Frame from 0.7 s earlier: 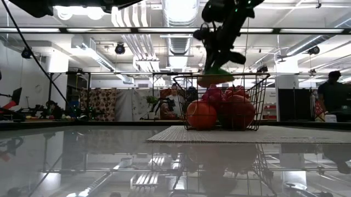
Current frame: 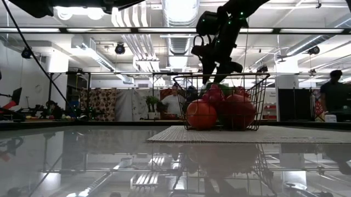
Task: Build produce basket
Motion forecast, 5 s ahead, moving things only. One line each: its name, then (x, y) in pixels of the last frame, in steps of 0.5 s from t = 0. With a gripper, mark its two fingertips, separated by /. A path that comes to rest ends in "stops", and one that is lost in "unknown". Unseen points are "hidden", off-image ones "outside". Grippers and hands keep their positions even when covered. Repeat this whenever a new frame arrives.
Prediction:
robot's left gripper: outside outside outside outside (86, 3)/outside (76, 5)/(69, 1) (78, 7)/(71, 3) (81, 13)/(74, 9) (84, 19)/(77, 16) (86, 24)/(79, 22) (88, 29)/(81, 27)
robot's right gripper: (205, 85)/(213, 87) (213, 60)/(220, 65) (229, 23)/(223, 26) (270, 3)/(265, 6) (287, 2)/(284, 3) (291, 1)/(290, 2) (283, 13)/(282, 13) stops

